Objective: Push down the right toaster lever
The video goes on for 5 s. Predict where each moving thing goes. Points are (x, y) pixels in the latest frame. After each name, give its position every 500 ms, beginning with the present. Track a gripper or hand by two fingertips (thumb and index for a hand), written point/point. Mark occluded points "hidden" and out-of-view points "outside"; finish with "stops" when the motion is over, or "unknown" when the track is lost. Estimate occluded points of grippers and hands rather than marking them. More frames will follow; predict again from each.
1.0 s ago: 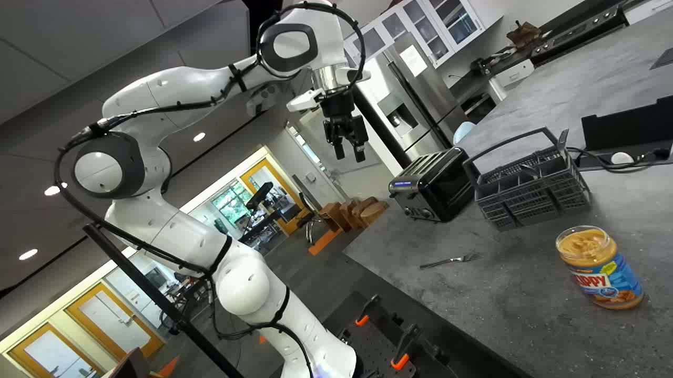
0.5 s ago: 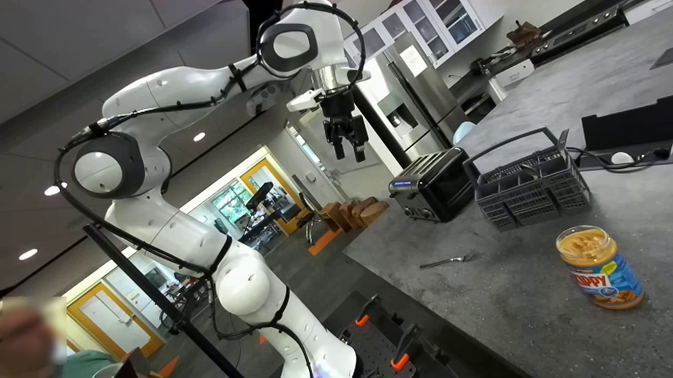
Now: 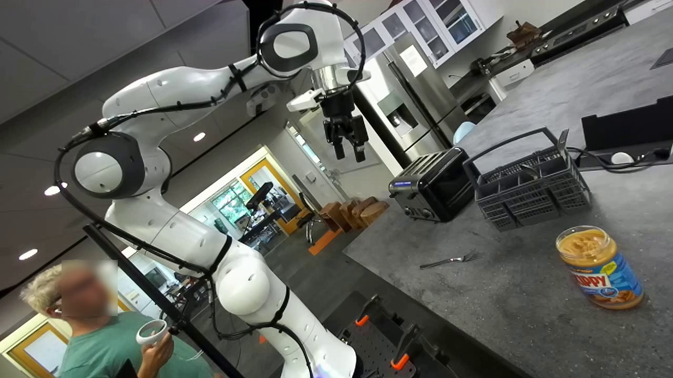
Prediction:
human hand on the left: (150, 341)/(169, 333) (177, 314)/(191, 312) (182, 313)/(195, 311) (168, 330)/(182, 329) (156, 363)/(170, 359) outside outside outside outside outside outside
human hand on the right: outside (251, 345)/(258, 356) (243, 362)/(246, 373) stops
gripper: (361, 160)/(343, 158) (361, 162)/(343, 161) (373, 173)/(358, 175) (381, 184)/(367, 185) (384, 183)/(371, 185) (390, 189)/(386, 190) (397, 193)/(397, 193) (403, 194)/(403, 194) (407, 194)/(407, 194) (410, 196)/(410, 196) (413, 199)/(412, 199)

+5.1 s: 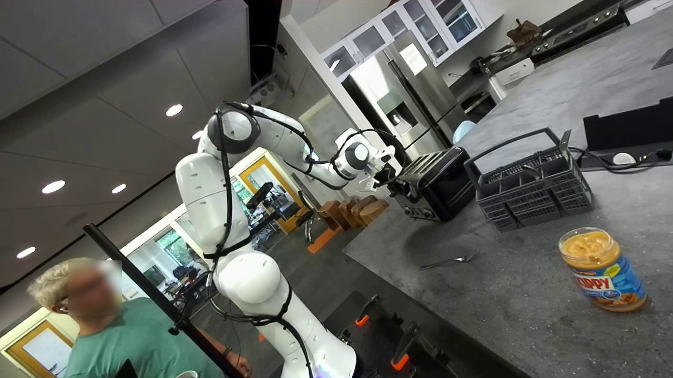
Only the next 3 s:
gripper: (413, 199)/(413, 199) (417, 204)/(416, 204) (419, 207)/(419, 207) (419, 208)/(419, 208) (418, 206)/(418, 206) (402, 187)/(402, 187) (380, 173)/(380, 173)

